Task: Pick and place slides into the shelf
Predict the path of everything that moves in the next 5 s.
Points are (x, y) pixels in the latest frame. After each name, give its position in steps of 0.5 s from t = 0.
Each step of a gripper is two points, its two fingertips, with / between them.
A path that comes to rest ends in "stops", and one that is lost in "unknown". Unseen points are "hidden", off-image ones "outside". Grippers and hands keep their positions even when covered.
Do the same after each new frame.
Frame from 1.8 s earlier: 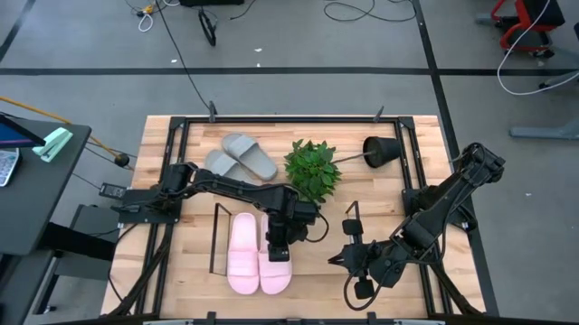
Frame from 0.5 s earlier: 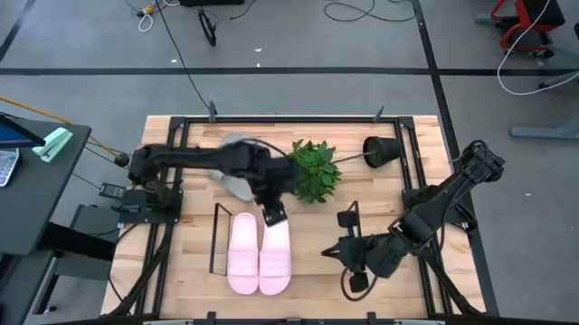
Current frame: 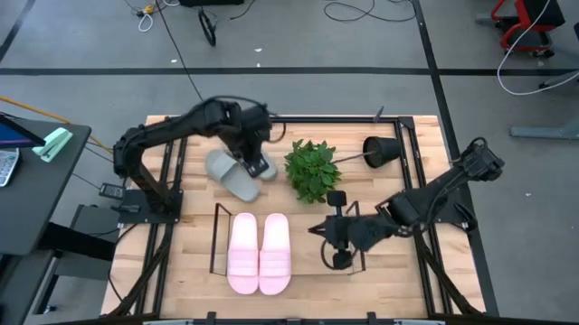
robot's left gripper: (255, 160)/(259, 165) (237, 129)/(241, 132) (235, 124)/(239, 127) (230, 131)/(235, 133) (217, 152)/(222, 154) (219, 166)/(224, 167) (215, 157)/(221, 159) (215, 153)/(222, 155) (215, 161)/(223, 162) (218, 158)/(225, 158) (220, 162)/(227, 162)
robot's right gripper: (309, 230)/(309, 230) (299, 200)/(299, 200) (297, 178)/(297, 178) (298, 179)/(298, 179) (301, 172)/(301, 172) (294, 161)/(294, 161) stops

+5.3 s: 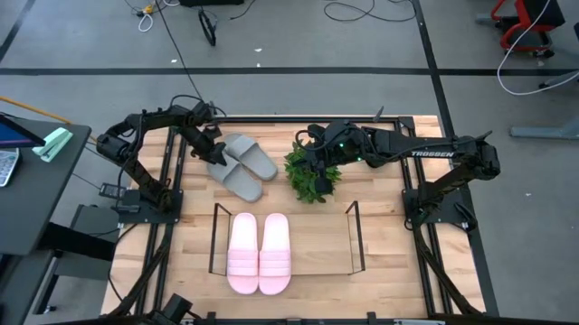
gray slide sandal: (234, 176) (234, 176) (237, 168) (246, 148) (271, 168) (293, 203) (301, 230) (306, 235) (307, 238) (304, 245) (303, 247)
robot's left gripper: (221, 165)/(227, 165) (225, 163)/(226, 163) (222, 154)/(222, 154) (237, 128)/(237, 128) (262, 151)/(262, 151) (288, 182)/(288, 182) (298, 208)/(298, 208) (302, 215)/(302, 215) (305, 223)/(305, 223) (302, 233)/(302, 233) (303, 228)/(303, 228)
robot's right gripper: (293, 165)/(293, 165) (294, 163)/(294, 163) (293, 163)/(293, 163) (296, 164)/(296, 164) (336, 165)/(336, 165) (353, 177)/(353, 177) (357, 198)/(357, 198) (344, 214)/(344, 214) (345, 213)/(345, 213) (343, 215)/(343, 215) (345, 226)/(345, 226)

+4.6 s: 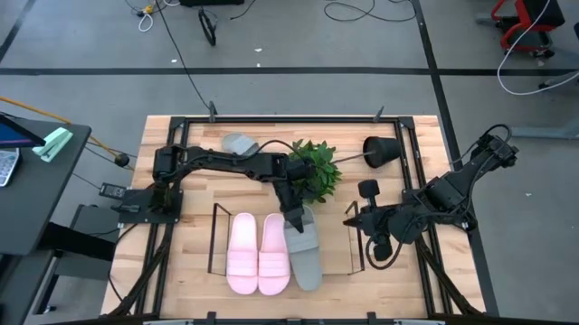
robot's left gripper: (302, 232)/(302, 233) (303, 228)/(303, 228) (302, 231)/(302, 231) (304, 228)/(304, 229) (305, 226)/(305, 228) (305, 226)/(305, 230) (307, 226)/(306, 231) (307, 225)/(307, 230) (308, 224)/(307, 231) (308, 221)/(308, 229) (304, 220)/(304, 228)

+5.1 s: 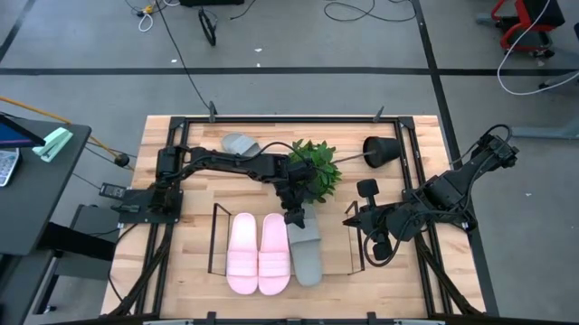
robot's left gripper: (304, 220)/(304, 228) (307, 216)/(307, 224) (292, 199)/(294, 206) (270, 154)/(275, 159) (253, 133)/(258, 137) (231, 135)/(238, 137) (231, 138)/(238, 139) (235, 137)/(243, 138) (232, 137)/(241, 137) (234, 139)/(244, 139) (239, 144)/(248, 144)
robot's right gripper: (344, 224)/(344, 224) (344, 224)/(344, 224) (344, 223)/(344, 223) (334, 207)/(334, 207) (309, 194)/(309, 194) (299, 178)/(299, 178) stops

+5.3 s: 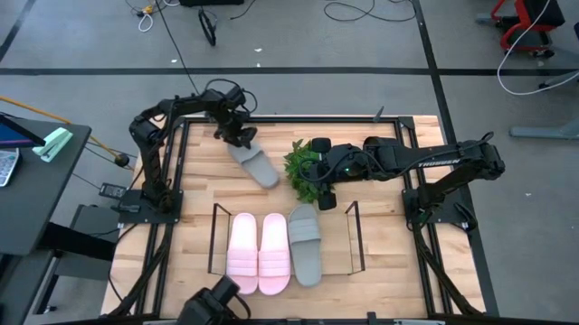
gray slide sandal: (254, 162) (259, 166) (260, 154) (264, 136) (280, 146) (306, 184) (329, 208) (335, 236) (339, 243) stops
robot's left gripper: (243, 149)/(251, 150) (249, 151)/(250, 151) (257, 134)/(257, 134) (261, 115)/(261, 115) (278, 127)/(278, 127) (303, 162)/(303, 162) (328, 186)/(328, 186) (339, 218)/(339, 218) stops
robot's right gripper: (298, 176)/(298, 176) (298, 176)/(298, 176) (299, 174)/(299, 174) (311, 164)/(311, 164) (324, 174)/(324, 174) (342, 205)/(342, 205) (368, 229)/(368, 229) (371, 233)/(371, 233) (371, 232)/(371, 232) (368, 229)/(368, 229) (368, 227)/(368, 227)

